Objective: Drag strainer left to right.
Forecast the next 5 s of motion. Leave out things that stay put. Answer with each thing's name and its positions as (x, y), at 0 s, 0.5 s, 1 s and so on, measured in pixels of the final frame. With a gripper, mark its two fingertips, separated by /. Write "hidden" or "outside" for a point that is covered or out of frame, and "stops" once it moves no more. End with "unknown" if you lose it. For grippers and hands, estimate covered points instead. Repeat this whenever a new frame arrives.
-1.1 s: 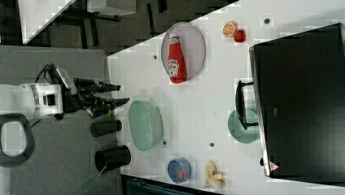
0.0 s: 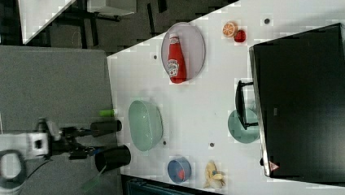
green oval strainer: (145, 126) (145, 126) (145, 126) (145, 126) (148, 124) (152, 122) (158, 120) (171, 118) (184, 118) (197, 117) (201, 116)
black robot gripper: (102, 132)/(105, 149) (114, 128)/(117, 146) (128, 123)/(131, 143) (143, 118)/(147, 138) (151, 114)/(155, 136) (155, 112)/(159, 134) (162, 109)/(165, 132) (176, 106)/(179, 130) (191, 104)/(193, 129) (206, 102)/(208, 129) (206, 101)/(208, 128)

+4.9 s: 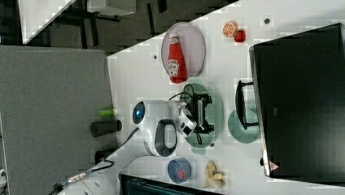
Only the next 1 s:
black robot gripper: (212, 101)/(214, 128) (186, 102)/(190, 128) (160, 103)/(167, 129)

